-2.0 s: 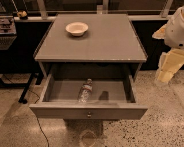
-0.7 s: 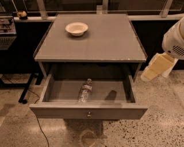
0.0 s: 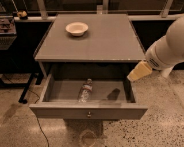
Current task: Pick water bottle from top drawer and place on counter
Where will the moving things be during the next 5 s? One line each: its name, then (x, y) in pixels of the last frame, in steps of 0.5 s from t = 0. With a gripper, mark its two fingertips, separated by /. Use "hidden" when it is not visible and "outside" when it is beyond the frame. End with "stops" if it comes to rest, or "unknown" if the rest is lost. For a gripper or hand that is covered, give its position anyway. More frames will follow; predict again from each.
robot gripper with yellow fingers: (129, 78)/(160, 57) (128, 78)/(161, 58) (127, 74)/(163, 59) (124, 69)/(164, 58) (118, 64)/(160, 58) (118, 66)/(159, 61) (114, 70)/(155, 69) (112, 74)/(151, 76) (110, 75)/(150, 78) (100, 81)/(139, 83) (90, 84)/(127, 85)

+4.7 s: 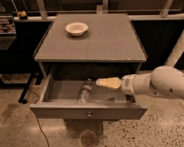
robot gripper with yellow fingers: (97, 82)/(135, 84) (87, 85)/(123, 85) (84, 85)/(118, 85) (82, 84)/(115, 84) (77, 85)/(110, 84) (72, 85)/(104, 85) (71, 86)/(103, 86) (71, 87)/(102, 87) (72, 89)/(102, 89) (73, 90)/(102, 91) (72, 92)/(102, 91)

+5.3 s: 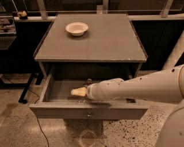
clear plastic water bottle: (85, 92) (86, 92) (86, 92) (85, 92) (86, 91) (86, 91) (86, 88) (88, 85) (87, 84) (90, 92) (92, 92)
robot gripper with yellow fingers: (72, 92)/(101, 92) (75, 93)/(97, 93) (79, 94)/(94, 94) (80, 94)/(91, 94) (80, 94)/(91, 94) (80, 93)/(91, 93) (80, 90)/(91, 90) (82, 86)/(93, 85) (81, 85)/(93, 84) (84, 92)/(96, 90) (87, 92)/(98, 90)

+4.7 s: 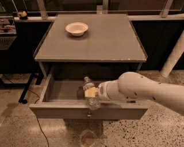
clear plastic water bottle: (91, 94) (93, 91) (95, 88) (94, 85) (91, 76) (90, 63) (90, 55) (91, 52) (94, 48) (97, 41) (96, 32)
robot gripper with yellow fingers: (85, 94)/(97, 92) (87, 92)/(99, 89) (89, 90)/(100, 87) (89, 88)/(100, 84) (86, 79)/(97, 76) (84, 65)/(97, 62) (84, 57)/(97, 54) (84, 54)/(97, 51) (88, 50)/(101, 48) (91, 44)/(104, 41) (90, 34)/(102, 31)

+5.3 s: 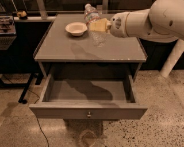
clear plastic water bottle: (95, 26) (96, 26) (98, 25) (99, 25) (99, 29) (99, 33) (101, 37) (103, 40) (103, 40) (103, 45) (103, 49)
robot gripper with yellow fingers: (90, 27)/(101, 25) (91, 27)/(102, 25) (93, 26)/(104, 24) (93, 26)/(105, 24) (94, 29)/(105, 29) (94, 33)/(105, 33) (96, 36)/(107, 39) (97, 39)/(108, 42) (97, 39)/(108, 42) (94, 37)/(115, 41) (91, 35)/(122, 41)

